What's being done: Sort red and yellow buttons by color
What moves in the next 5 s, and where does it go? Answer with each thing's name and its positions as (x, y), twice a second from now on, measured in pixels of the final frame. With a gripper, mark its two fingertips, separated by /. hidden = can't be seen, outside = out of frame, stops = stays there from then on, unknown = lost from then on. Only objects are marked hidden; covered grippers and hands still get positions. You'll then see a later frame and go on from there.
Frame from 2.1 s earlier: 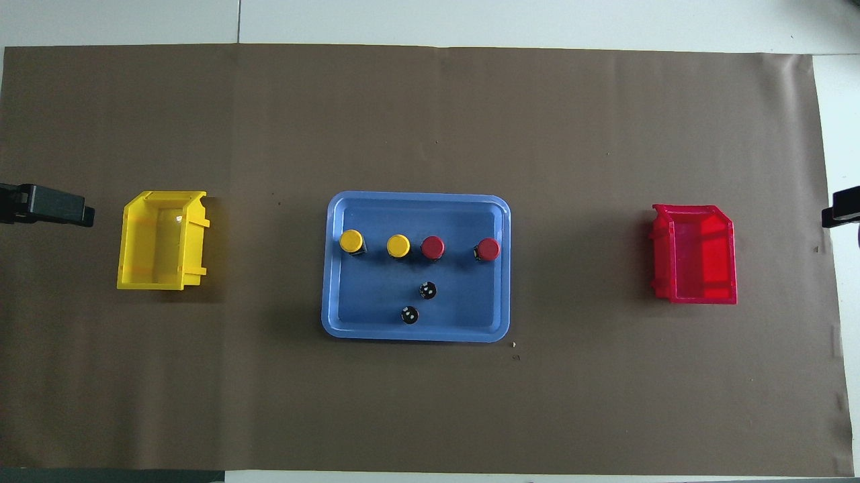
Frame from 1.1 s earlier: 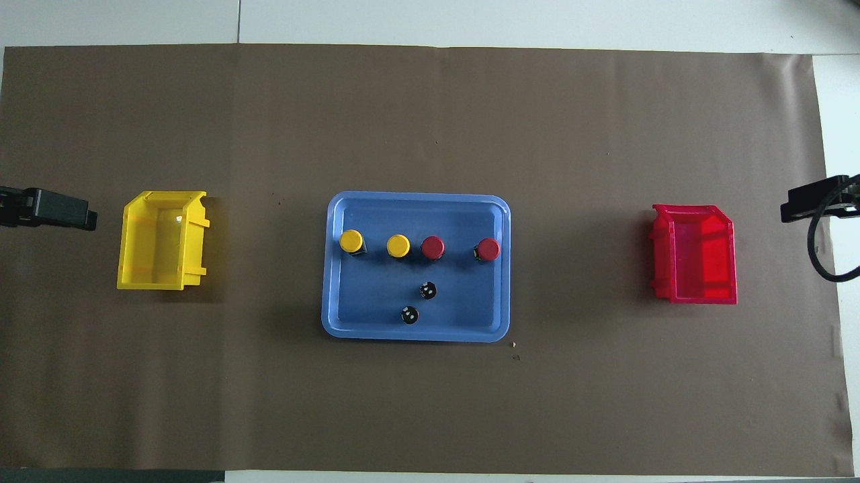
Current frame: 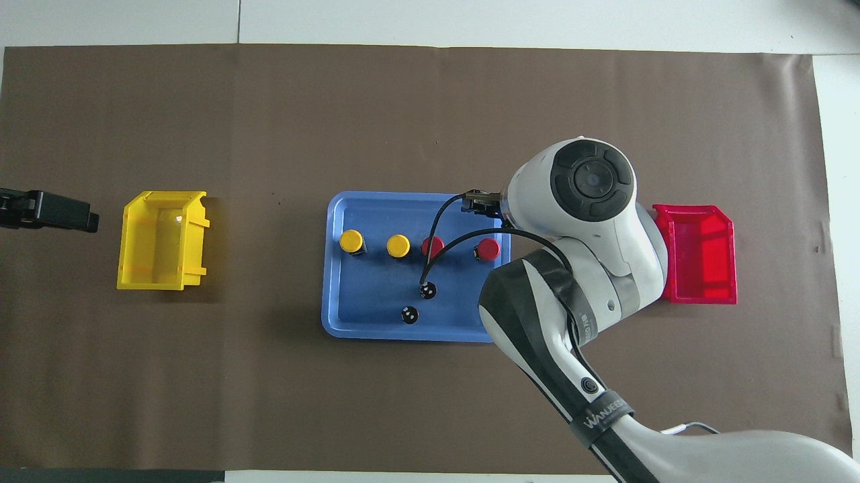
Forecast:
red button: (486, 250) (486, 250) hidden hidden hidden (650, 221) (723, 262) (708, 271) (699, 274) stops
yellow button: (352, 241) (352, 241) (352, 241) (352, 241) (352, 241) (352, 241) (352, 241) (352, 241) hidden hidden (181, 232)
robot's left gripper: (89, 222)/(15, 220) (90, 229)/(16, 226) (97, 243)/(25, 241) (110, 246)/(41, 244) (143, 233)/(73, 233) (330, 233)/(278, 242) (355, 230)/(316, 239) (365, 236)/(327, 245) (364, 241)/(343, 246) (305, 235)/(281, 239) (155, 225)/(129, 226)
robot's right gripper: (535, 215)/(481, 208) (516, 243)/(466, 239) (510, 246)/(471, 244) (504, 248)/(478, 247) (511, 233)/(488, 232) (690, 207)/(663, 209) (760, 259)/(735, 261) (727, 262)/(704, 264) (716, 271)/(695, 273) (741, 256)/(700, 261) (674, 197)/(615, 198)

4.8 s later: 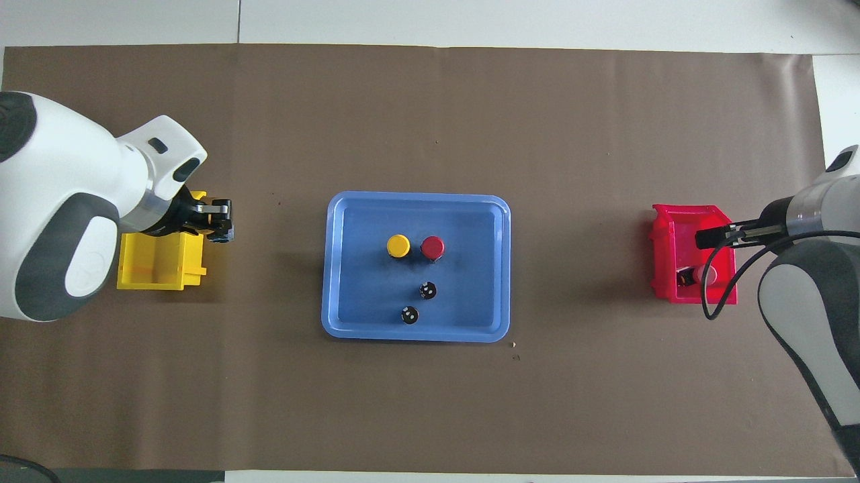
red button: (433, 247) (433, 247) hidden hidden hidden hidden hidden hidden (730, 228) (705, 235) (696, 239)
yellow button: (211, 228) (150, 237) (152, 249) (157, 254) (159, 255) (159, 255) (159, 255) hidden hidden (159, 255) (159, 255)
robot's left gripper: (211, 225)/(185, 226) (145, 235)/(120, 236) (153, 250)/(130, 250) (168, 256)/(145, 257) (170, 252)/(134, 253) (137, 230)/(76, 227) (54, 227)/outside (237, 218)/(172, 221) (398, 240)/(345, 252) (419, 234)/(371, 246) (414, 235)/(375, 244)
robot's right gripper: (748, 228)/(696, 234) (559, 193)/(501, 187) (466, 217)/(416, 212) (463, 226)/(418, 223) (461, 242)/(417, 239) (457, 249)/(418, 247) (455, 244)/(433, 242) (645, 196)/(618, 198) (764, 222)/(739, 226) (735, 232)/(712, 235) (720, 236)/(698, 239)

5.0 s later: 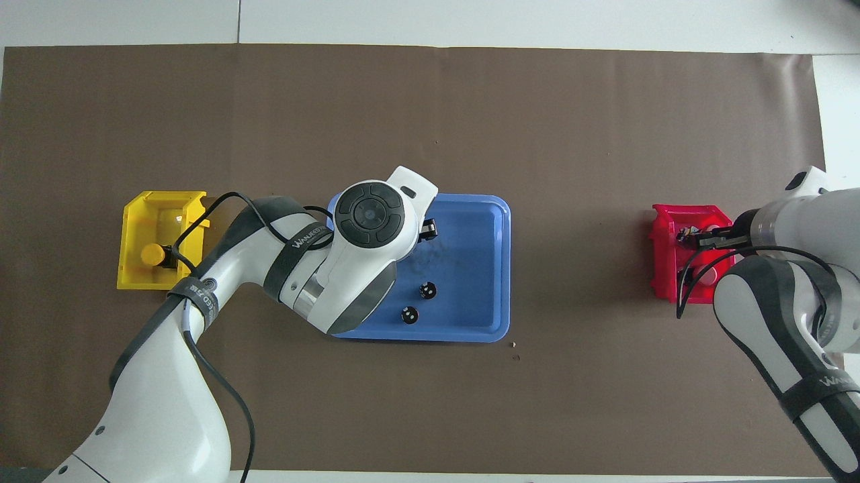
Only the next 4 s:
yellow button: hidden hidden (189, 201) (149, 205) (149, 212) (156, 222) stops
robot's left gripper: (413, 235)/(376, 245) (397, 238)/(376, 243) (255, 201)/(230, 203) (145, 197)/(121, 197) (159, 204)/(135, 205) (161, 215)/(138, 215) (169, 218)/(138, 218) (167, 215)/(128, 215) (135, 188)/(71, 183)
robot's right gripper: (720, 236)/(698, 239) (721, 237)/(693, 241) (769, 212)/(716, 222) outside/(801, 225) outside/(844, 226) outside/(837, 222) stops

